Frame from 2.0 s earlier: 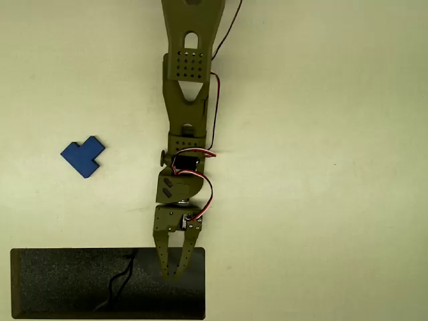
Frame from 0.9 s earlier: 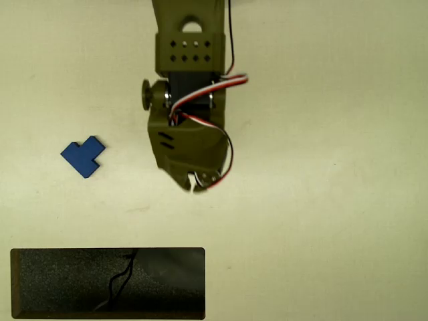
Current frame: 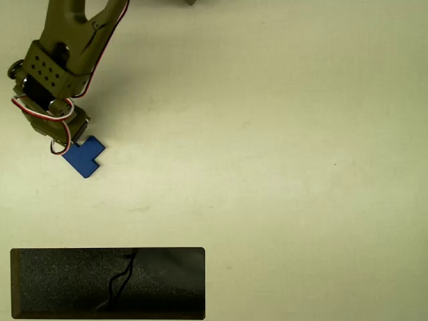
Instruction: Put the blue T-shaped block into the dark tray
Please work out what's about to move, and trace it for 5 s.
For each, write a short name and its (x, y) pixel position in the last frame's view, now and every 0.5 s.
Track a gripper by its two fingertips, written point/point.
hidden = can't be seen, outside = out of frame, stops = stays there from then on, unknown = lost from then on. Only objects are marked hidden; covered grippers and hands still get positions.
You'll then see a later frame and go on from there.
blue T-shaped block: (84, 156) (125, 173) (142, 169) (142, 169) (142, 169) (134, 185) (120, 205) (107, 222) (104, 226) (104, 226) (110, 231)
olive green robot gripper: (76, 124)/(82, 127) (105, 167)/(111, 169) (111, 185)/(118, 187) (154, 135)/(161, 137) (148, 144)/(154, 145) (137, 167)/(143, 169) (124, 190)/(131, 191) (111, 213)/(118, 215) (86, 227)/(92, 229) (8, 185)/(13, 186) (52, 218)/(59, 219)

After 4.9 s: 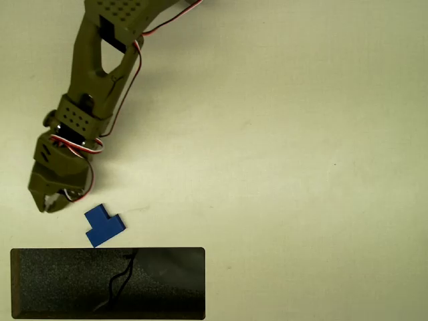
blue T-shaped block: (104, 226) (137, 249) hidden hidden hidden hidden hidden hidden hidden hidden hidden
olive green robot gripper: (41, 212)/(48, 213) (95, 244)/(101, 244) (138, 276)/(144, 276) (188, 285)/(194, 285) (186, 284)/(192, 284) stops

